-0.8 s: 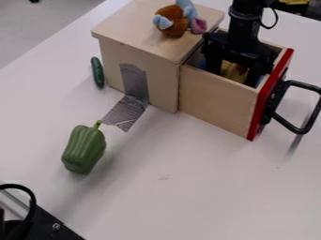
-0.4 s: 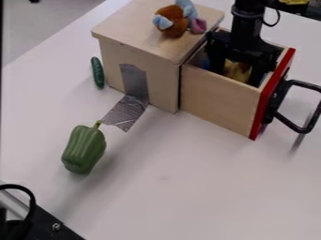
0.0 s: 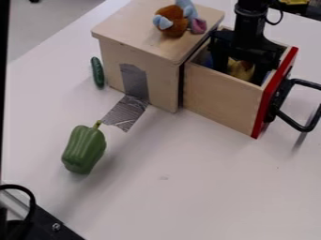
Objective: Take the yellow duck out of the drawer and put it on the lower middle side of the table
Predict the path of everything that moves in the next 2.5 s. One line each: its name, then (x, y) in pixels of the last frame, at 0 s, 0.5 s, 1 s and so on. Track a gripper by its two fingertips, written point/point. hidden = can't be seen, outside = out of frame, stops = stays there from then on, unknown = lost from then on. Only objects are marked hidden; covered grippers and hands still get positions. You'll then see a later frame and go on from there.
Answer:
yellow duck: (239, 72) (237, 71) (224, 69) (192, 99) (175, 128) (181, 155)
black robot gripper: (219, 80)/(255, 91) (225, 81)/(244, 87) (215, 76)/(230, 81) (181, 106)/(198, 112) (158, 128)/(182, 137) (151, 138)/(191, 153)

